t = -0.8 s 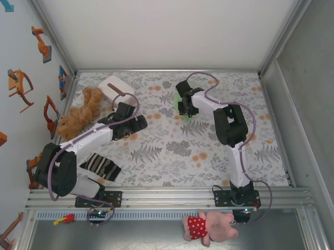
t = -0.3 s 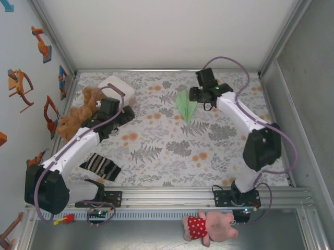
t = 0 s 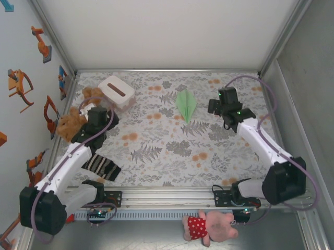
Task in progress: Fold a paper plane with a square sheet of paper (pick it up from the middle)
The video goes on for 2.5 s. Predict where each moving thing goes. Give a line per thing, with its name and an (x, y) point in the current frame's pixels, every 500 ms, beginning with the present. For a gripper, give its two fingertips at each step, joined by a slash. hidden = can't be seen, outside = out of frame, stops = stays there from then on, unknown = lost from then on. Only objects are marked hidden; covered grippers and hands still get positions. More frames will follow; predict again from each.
robot's left gripper: (94, 123)/(111, 114) (82, 125)/(100, 118) (91, 122)/(109, 120) (92, 116)/(109, 114) (93, 116)/(110, 115) unknown
robot's right gripper: (214, 104)/(232, 107) (240, 120)/(257, 127) (232, 117)/(249, 120) stops

